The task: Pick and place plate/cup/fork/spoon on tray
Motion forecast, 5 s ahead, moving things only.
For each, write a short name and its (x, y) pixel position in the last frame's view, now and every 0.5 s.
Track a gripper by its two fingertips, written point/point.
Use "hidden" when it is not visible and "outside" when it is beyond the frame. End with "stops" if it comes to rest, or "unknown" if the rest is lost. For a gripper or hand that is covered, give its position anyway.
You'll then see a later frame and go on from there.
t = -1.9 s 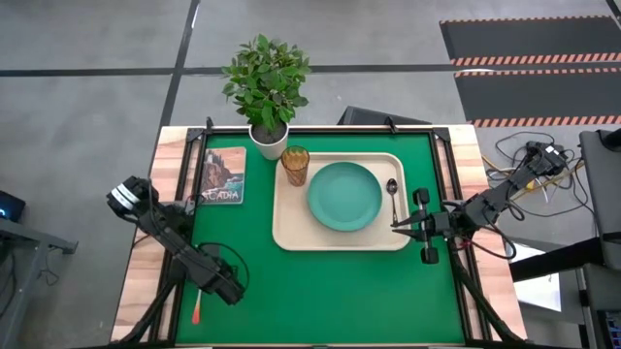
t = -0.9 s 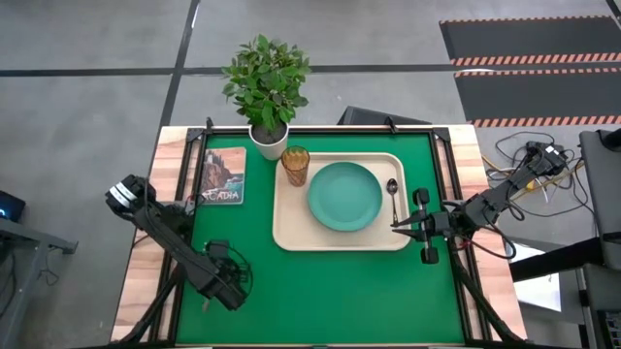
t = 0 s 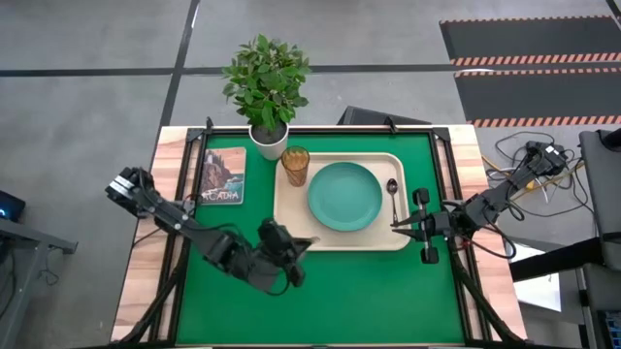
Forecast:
fork with orange handle: (298, 247) (318, 241) (324, 231) (324, 232) (324, 232) (324, 233) (324, 232) (339, 227) (350, 228) (351, 232) (352, 234)
robot's left gripper: (311, 240)/(311, 240) (336, 236)/(336, 236) (339, 225)/(339, 225) (340, 227)/(340, 227) (340, 227)/(340, 227) (340, 228)/(340, 228) (339, 228)/(339, 229) (331, 212)/(335, 223) (335, 210)/(341, 222) (335, 232)/(339, 244) (342, 229)/(347, 239)
robot's right gripper: (394, 228)/(394, 226) (393, 233)/(391, 221) (374, 238)/(372, 224) (351, 247)/(349, 233) (335, 241)/(333, 228) (328, 238)/(327, 237) (329, 236)/(329, 236) (334, 217)/(334, 217) (346, 212)/(346, 212) stops

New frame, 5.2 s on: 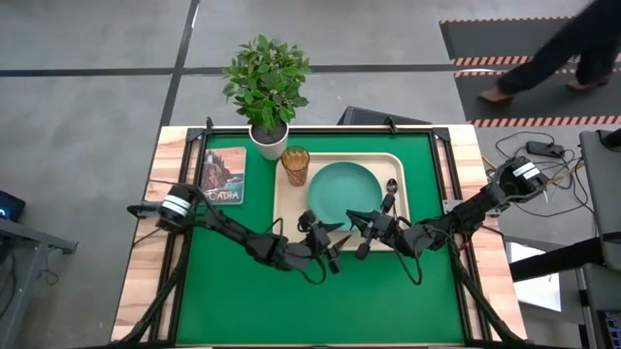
fork with orange handle: (352, 235) (354, 244) (357, 268) (357, 268) (357, 268) (357, 268) (356, 267) (353, 265) (350, 264) stops
robot's left gripper: (344, 223)/(350, 233) (349, 220)/(353, 228) (346, 258)/(346, 263) (341, 272)/(342, 278) (347, 275)/(350, 285) (354, 272)/(358, 282) (351, 264)/(356, 274) (343, 265)/(348, 273) (346, 268)/(346, 268) (348, 273)/(348, 274) (346, 261)/(350, 274)
robot's right gripper: (346, 212)/(346, 212) (346, 209)/(346, 209) (354, 223)/(354, 223) (373, 273)/(373, 273) (371, 285)/(371, 285) (373, 281)/(373, 281) (374, 279)/(374, 279) stops

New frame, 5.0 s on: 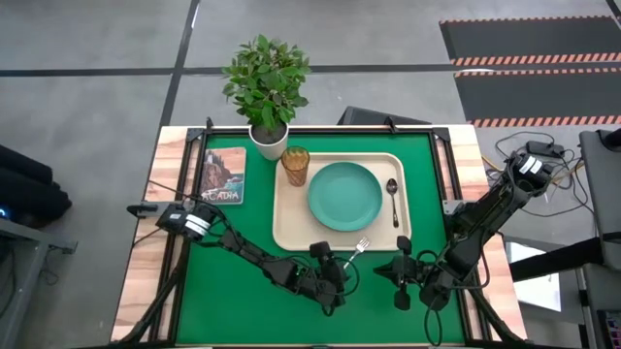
fork with orange handle: (348, 262) (347, 261) (346, 262) (345, 263) (341, 266) (327, 277) (319, 283) (317, 285) (315, 283) (313, 282) (314, 272)
robot's left gripper: (346, 261)/(350, 274) (344, 261)/(346, 267) (345, 265)/(345, 265) (347, 264)/(348, 264) (337, 260)/(337, 260) (317, 275)/(317, 276) (312, 284)/(312, 286) (312, 284)/(311, 286) (310, 287)/(310, 289) (311, 284)/(310, 287) (314, 258)/(314, 269)
robot's right gripper: (374, 275)/(374, 275) (374, 274)/(374, 274) (374, 273)/(374, 273) (375, 269)/(375, 269) (380, 261)/(380, 261) (372, 267)/(372, 267) (344, 286)/(341, 275) (322, 297)/(315, 282) (317, 299)/(317, 298) (318, 296)/(318, 296) (313, 263)/(313, 263)

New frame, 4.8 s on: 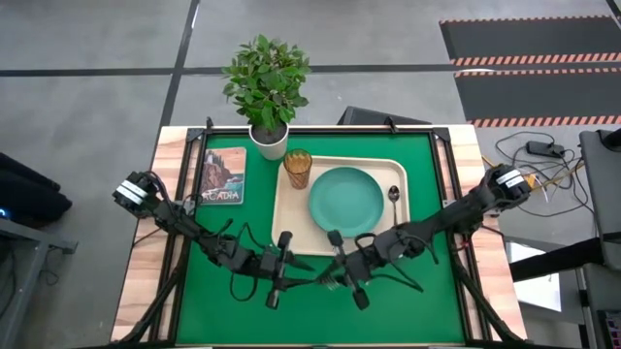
fork with orange handle: (312, 281) (316, 258) (317, 248) (316, 267) (315, 287) (313, 297) stops
robot's left gripper: (314, 271)/(312, 280) (314, 253)/(315, 264) (313, 230)/(318, 244) (315, 237)/(316, 238) (311, 257)/(311, 257) (308, 293)/(308, 293) (313, 293)/(313, 293) (322, 306)/(322, 306) (308, 297)/(308, 297) (307, 300)/(309, 300) (302, 293)/(314, 295)
robot's right gripper: (314, 281)/(314, 281) (312, 245)/(312, 245) (308, 231)/(308, 231) (307, 227)/(307, 227) (335, 223)/(335, 223) (354, 211)/(354, 211) (361, 206)/(361, 206) (370, 199)/(370, 198) stops

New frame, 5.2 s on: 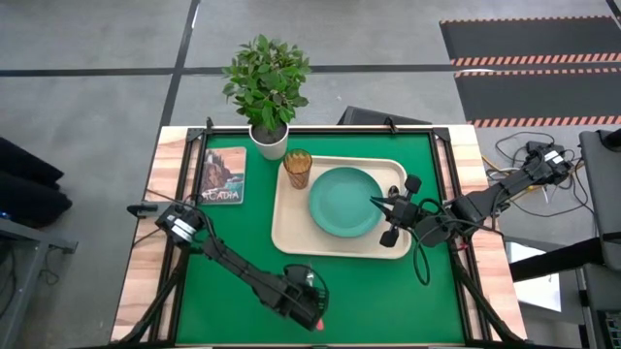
fork with orange handle: (313, 297) (313, 297) (313, 297) (313, 297) (312, 298) (308, 299) (304, 300) (295, 300) (292, 297) (288, 277) (295, 240)
robot's left gripper: (300, 290)/(312, 292) (294, 285)/(304, 287) (306, 282)/(312, 283) (315, 287)/(320, 289) (306, 293)/(311, 294) (299, 291)/(304, 292) (294, 290)/(299, 291) (293, 291)/(294, 291) (292, 289)/(292, 289) (287, 267)/(287, 267) (299, 230)/(299, 230)

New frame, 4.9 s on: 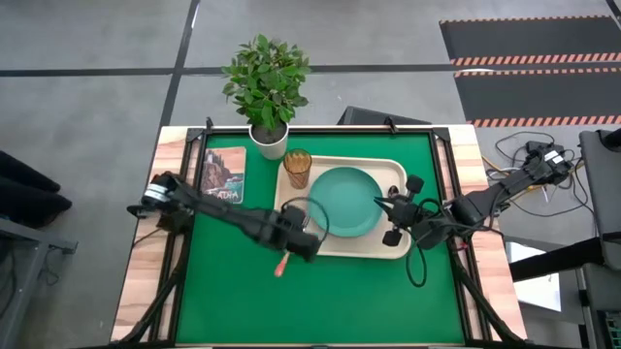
fork with orange handle: (294, 245) (299, 221) (289, 219) stops
robot's left gripper: (295, 237)/(295, 237) (301, 215)/(301, 215) (290, 213)/(290, 213) (291, 213)/(291, 213) (291, 214)/(293, 214) (298, 221)/(300, 222) (315, 238)/(316, 240) (321, 251)/(322, 254) (318, 252)/(318, 256) (300, 242)/(301, 246) (280, 222)/(281, 225)
robot's right gripper: (374, 199)/(374, 199) (388, 197)/(388, 196) (392, 195)/(392, 195) (392, 195)/(392, 194) (392, 195)/(392, 195) (392, 195)/(392, 195) (390, 196)/(390, 196) (389, 196)/(389, 196) (377, 202)/(378, 202) (345, 220)/(345, 220) (307, 216)/(307, 216)

